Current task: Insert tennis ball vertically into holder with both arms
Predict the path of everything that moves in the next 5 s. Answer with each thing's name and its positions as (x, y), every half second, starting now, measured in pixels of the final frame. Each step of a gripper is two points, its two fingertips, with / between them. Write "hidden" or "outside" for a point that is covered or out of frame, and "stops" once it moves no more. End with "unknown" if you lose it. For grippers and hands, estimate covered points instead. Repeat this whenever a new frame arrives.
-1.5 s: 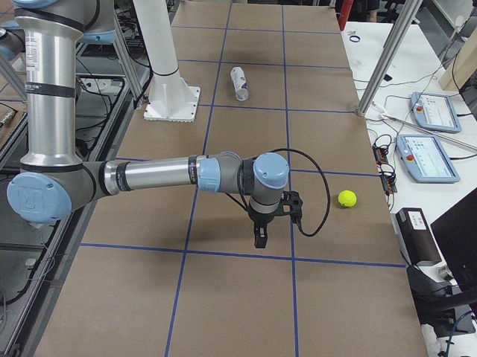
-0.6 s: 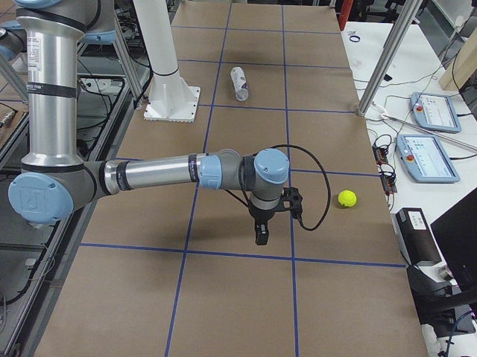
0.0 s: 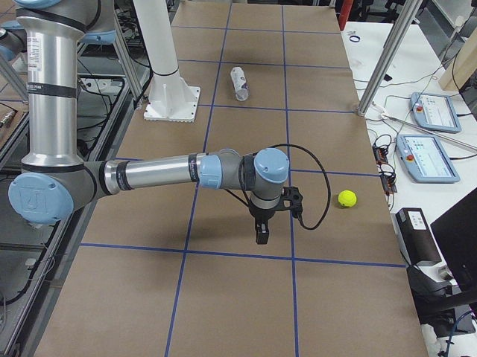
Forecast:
robot's left gripper: outside/(280, 2) (281, 1)/(281, 4) (285, 10)/(280, 13) (287, 37)/(277, 40) (276, 63)/(263, 62) (269, 78)/(253, 78) (259, 86)/(243, 86) (256, 88)/(240, 88) (255, 87)/(239, 87) stops

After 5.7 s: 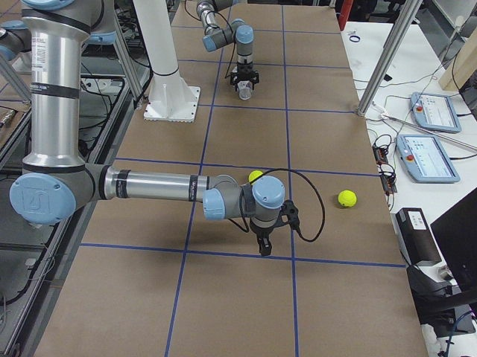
clear tennis ball can: (243, 83) (242, 84) (242, 84) (242, 84) (244, 84) (245, 84) (250, 76) (256, 68) (264, 82) (262, 85) (259, 88)
robot's left gripper: (252, 90)/(236, 91) (249, 92)/(233, 93) (249, 92)/(233, 93) (250, 92)/(234, 94) (250, 94)/(235, 96) (252, 93)/(240, 96) (258, 81)/(244, 84) (267, 67)/(253, 71) (276, 71)/(261, 75) (275, 71)/(261, 74) (269, 74)/(255, 77)
robot's right gripper: (256, 226)/(262, 250) (256, 228)/(262, 252) (255, 228)/(261, 252) (255, 228)/(261, 252) (255, 228)/(261, 252) (255, 227)/(262, 251) (258, 223)/(265, 247) (262, 216)/(269, 239) (263, 197)/(270, 219) (263, 168)/(266, 188) (259, 163)/(261, 181)

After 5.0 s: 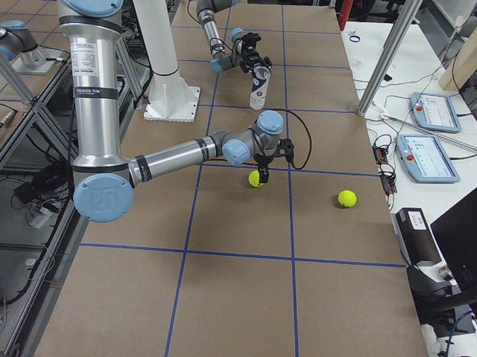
clear tennis ball can: (259, 88) (259, 88) (259, 89) (259, 89) (256, 91) (253, 93) stops
yellow tennis ball: (256, 178) (256, 178) (256, 179) (256, 179) (265, 149) (274, 118) (277, 95) (271, 82) (265, 72) (259, 70) (255, 78)
robot's left gripper: (269, 74)/(255, 77) (268, 74)/(255, 77) (268, 74)/(254, 77) (268, 74)/(254, 77) (266, 76)/(252, 78) (264, 80)/(250, 82) stops
robot's right gripper: (259, 163)/(262, 181) (257, 166)/(260, 183) (258, 170)/(261, 185) (256, 174)/(258, 186) (269, 146)/(271, 158) (281, 108)/(281, 120) (281, 84)/(280, 96) (275, 71)/(272, 83) (267, 66)/(265, 78) (261, 65)/(258, 77) (259, 64)/(255, 79)

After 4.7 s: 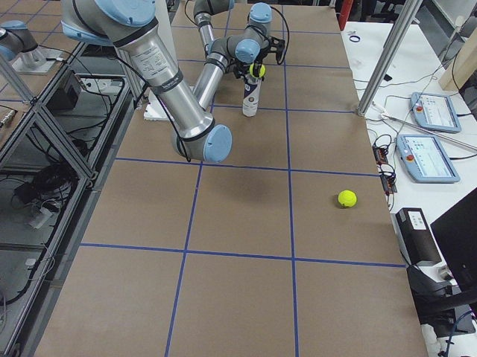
yellow tennis ball: (257, 70) (254, 83) (250, 96) (247, 109) stops
yellow tennis ball: (347, 199) (347, 199) (347, 199) (347, 199) (347, 199) (347, 199) (347, 199) (347, 199) (347, 199) (347, 199) (332, 167)
robot's right gripper: (259, 66)/(257, 77) (259, 64)/(255, 80) (263, 69)/(259, 85) (283, 93)/(280, 109) (314, 141)/(314, 157) (337, 175)/(339, 191) (350, 184)/(349, 201) (349, 189)/(349, 204) (349, 190)/(348, 205) (349, 193)/(348, 206) (351, 181)/(350, 193)

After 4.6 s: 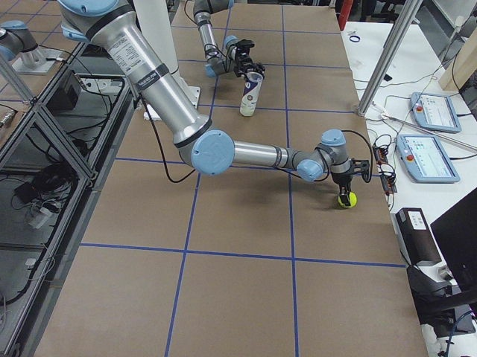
yellow tennis ball: (347, 199) (330, 163) (313, 127) (294, 94) (270, 75) (263, 72) (256, 69) (249, 86) (247, 99) stops
robot's left gripper: (263, 78)/(248, 81) (263, 78)/(247, 81) (261, 79)/(246, 82) (257, 81)/(242, 83) (256, 82)/(240, 84) (256, 82)/(240, 84) (256, 82)/(240, 84) (256, 81)/(240, 83) (256, 81)/(241, 83) (257, 79)/(240, 81) (260, 65)/(244, 66)
robot's right gripper: (349, 193)/(348, 206) (351, 177)/(350, 188) (329, 126)/(325, 138) (296, 89)/(289, 100) (273, 69)/(265, 80) (259, 60)/(252, 71) (258, 63)/(251, 73) (258, 65)/(250, 77) (257, 65)/(248, 78) (264, 70)/(254, 84) (274, 81)/(265, 96)

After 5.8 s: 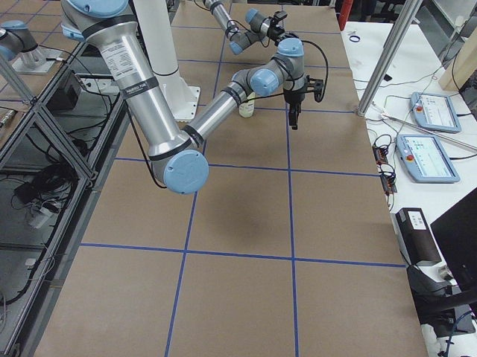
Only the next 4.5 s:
robot's left gripper: (301, 46)/(293, 52) (319, 36)/(315, 44) (317, 21)/(316, 26) (308, 11)/(308, 16) (297, 4)/(296, 9) outside/(284, 4) outside/(275, 3) (269, 0)/(270, 5) outside/(269, 1) outside
robot's right gripper: (298, 114)/(295, 129) (314, 141)/(315, 157) (312, 167)/(313, 186) (302, 197)/(305, 221) (288, 214)/(292, 239) (286, 216)/(291, 241) (283, 219)/(287, 244) (283, 221)/(287, 246) stops

